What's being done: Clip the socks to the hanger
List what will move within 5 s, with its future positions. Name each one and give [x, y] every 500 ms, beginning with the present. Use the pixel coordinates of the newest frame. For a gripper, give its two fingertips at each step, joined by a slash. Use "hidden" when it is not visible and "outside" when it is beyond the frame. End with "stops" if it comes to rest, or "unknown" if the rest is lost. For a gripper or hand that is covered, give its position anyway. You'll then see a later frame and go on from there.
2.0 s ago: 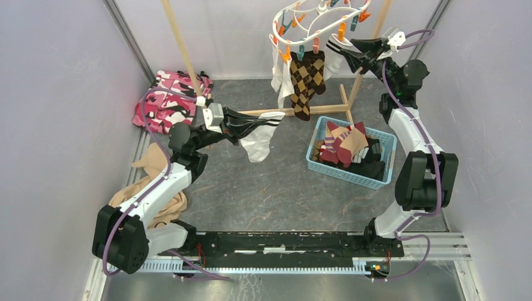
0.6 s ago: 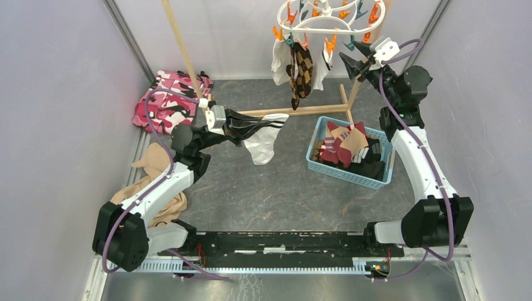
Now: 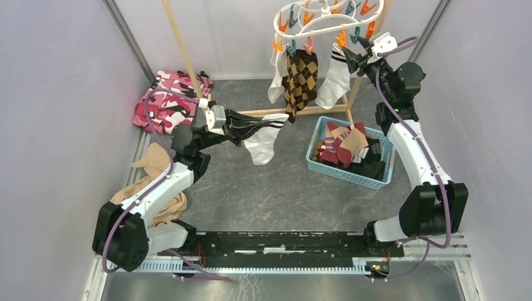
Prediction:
white sock with black stripes: [263, 140] [263, 140] [268, 139] [283, 134] [299, 131] [307, 116] [310, 101] [305, 86] stops
white round clip hanger: [328, 14] [324, 15] [320, 17] [318, 18] [321, 16] [326, 15] stops
robot's left gripper: [269, 120]/[269, 120] [269, 120]/[269, 120] [274, 118]/[274, 118] [290, 118]/[290, 118] [309, 109]/[309, 109] [319, 92]/[319, 92] [314, 79]/[314, 79] [310, 62]/[310, 62] [308, 61]/[308, 61] stops
robot's right gripper: [344, 47]/[358, 38] [341, 46]/[354, 37] [331, 52]/[341, 43] [302, 65]/[310, 55] [306, 67]/[314, 54] [357, 38]/[370, 29] [354, 43]/[365, 35] [348, 49]/[362, 39] [355, 55]/[376, 39] [333, 60]/[346, 46] [336, 55]/[348, 45]

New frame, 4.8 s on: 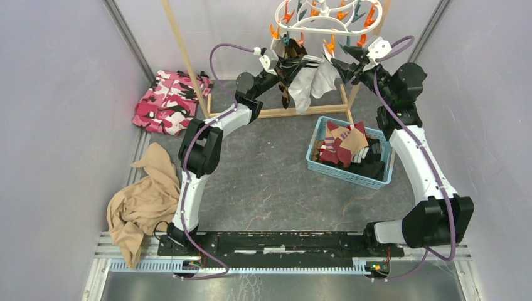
white sock with black stripes: [303, 82] [303, 82] [303, 81] [303, 81] [304, 81] [302, 88] [296, 97] [307, 103] [316, 97] [321, 93] [323, 91]
robot's left gripper: [306, 60]/[306, 60] [306, 59]/[306, 59] [306, 59]/[306, 59] [306, 59]/[306, 59] [306, 59]/[306, 59] [306, 65]/[306, 65] [300, 73]/[300, 73] [309, 80]/[309, 80] [325, 77]/[325, 77] [329, 69]/[329, 69] [330, 62]/[330, 62]
robot's right gripper: [332, 59]/[343, 47] [339, 51]/[357, 38] [335, 49]/[352, 38] [336, 39]/[352, 30] [340, 35]/[346, 31] [339, 34]/[344, 31] [337, 37]/[342, 35] stops

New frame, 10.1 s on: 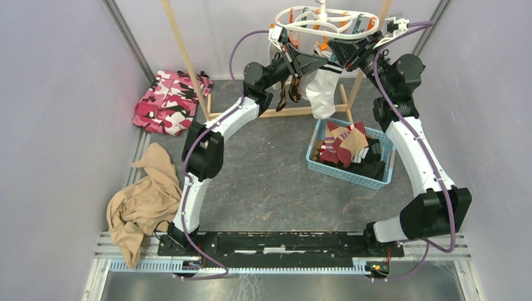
white sock with black stripes: [323, 86] [321, 86] [321, 87] [322, 87] [326, 87] [338, 84] [342, 76] [345, 70] [347, 64] [347, 60] [343, 54]
white round clip hanger: [327, 22] [326, 22] [328, 21] [331, 19] [328, 18] [327, 16] [326, 14] [323, 15] [320, 15] [318, 16] [316, 17]
robot's left gripper: [328, 59]/[328, 59] [327, 58]/[327, 58] [327, 58]/[327, 58] [327, 58]/[327, 58] [327, 59]/[326, 58] [301, 71]/[300, 69] [245, 80]/[253, 81] [210, 105]/[230, 106] [193, 107]/[213, 102] stops
robot's right gripper: [329, 41]/[333, 40] [330, 41]/[334, 40] [330, 42]/[334, 40] [327, 43]/[336, 39] [326, 48]/[345, 39] [340, 66]/[363, 55] [365, 96]/[393, 95] [374, 113]/[399, 122] [377, 103]/[401, 116] [377, 95]/[403, 106] [371, 87]/[399, 94]

